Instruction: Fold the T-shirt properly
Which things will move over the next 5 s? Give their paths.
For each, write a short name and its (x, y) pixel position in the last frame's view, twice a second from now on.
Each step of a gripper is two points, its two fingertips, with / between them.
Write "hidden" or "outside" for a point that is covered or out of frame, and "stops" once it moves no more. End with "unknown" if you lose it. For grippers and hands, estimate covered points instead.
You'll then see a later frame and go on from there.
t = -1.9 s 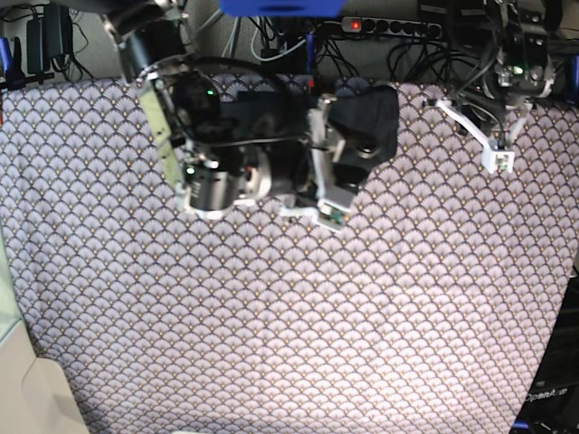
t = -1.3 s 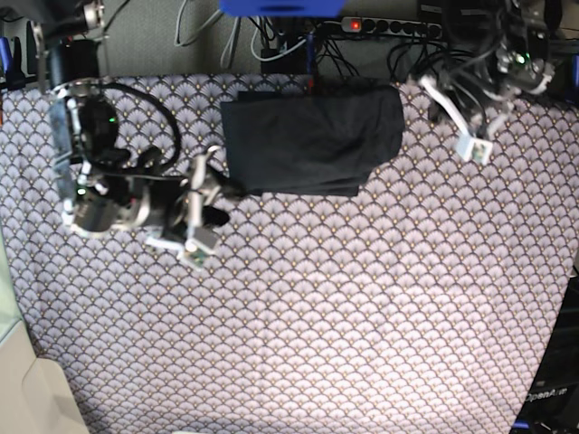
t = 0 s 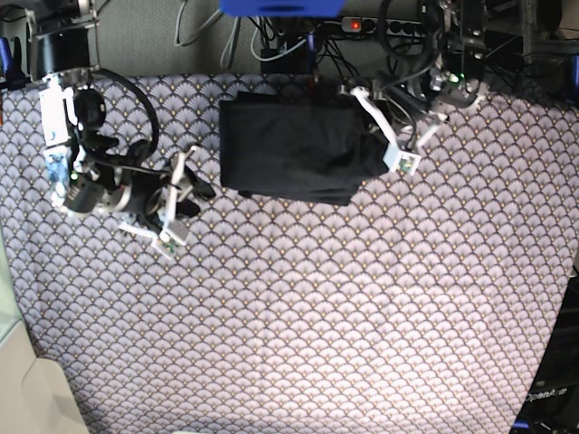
black T-shirt: (301, 149) (289, 157) (277, 165) (278, 168) (281, 170) (281, 170) (281, 170) (281, 168) (280, 156) (282, 157) (283, 160)
robot's left gripper: (360, 124)/(360, 124) (361, 155)/(361, 155) (304, 221)/(304, 221) (308, 237)/(308, 237) (383, 199)/(383, 199) (298, 209)/(298, 209) (297, 217)/(297, 217) (291, 219)/(291, 219) (292, 219)/(292, 219) (294, 213)/(294, 213) (297, 230)/(297, 230)
robot's right gripper: (211, 195)/(199, 208) (239, 160)/(232, 169) (236, 124)/(228, 133) (178, 146)/(169, 154) (209, 148)/(200, 159) (251, 127)/(243, 138) (264, 135)/(256, 147) (259, 138)/(251, 148) (264, 107)/(257, 116) (273, 103)/(267, 116) (314, 96)/(309, 109)

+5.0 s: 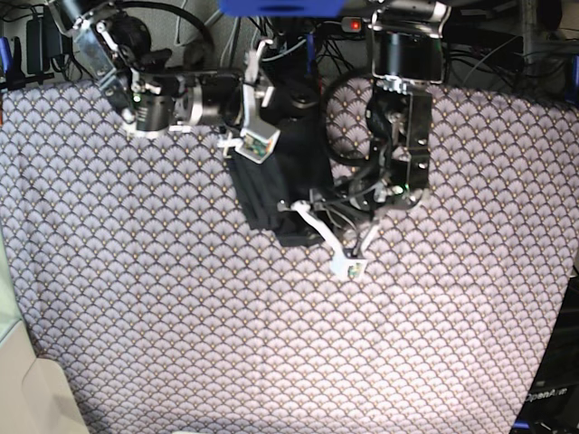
black T-shirt: (283, 160) (285, 161) (286, 164) (275, 171) (270, 174) stops
robot's left gripper: (297, 230)/(297, 230) (321, 222)/(320, 222) (334, 192)/(334, 192) (321, 221)/(321, 221) (304, 226)/(304, 226) (389, 155)/(389, 155) (395, 75)/(394, 75) (406, 31)/(406, 31) outside outside outside
robot's right gripper: (314, 96)/(309, 109) (299, 107)/(293, 118) (282, 116)/(277, 129) (197, 144)/(190, 153) (218, 114)/(210, 122) (156, 111)/(148, 118) (109, 69)/(104, 72) (106, 22)/(100, 25) outside outside outside

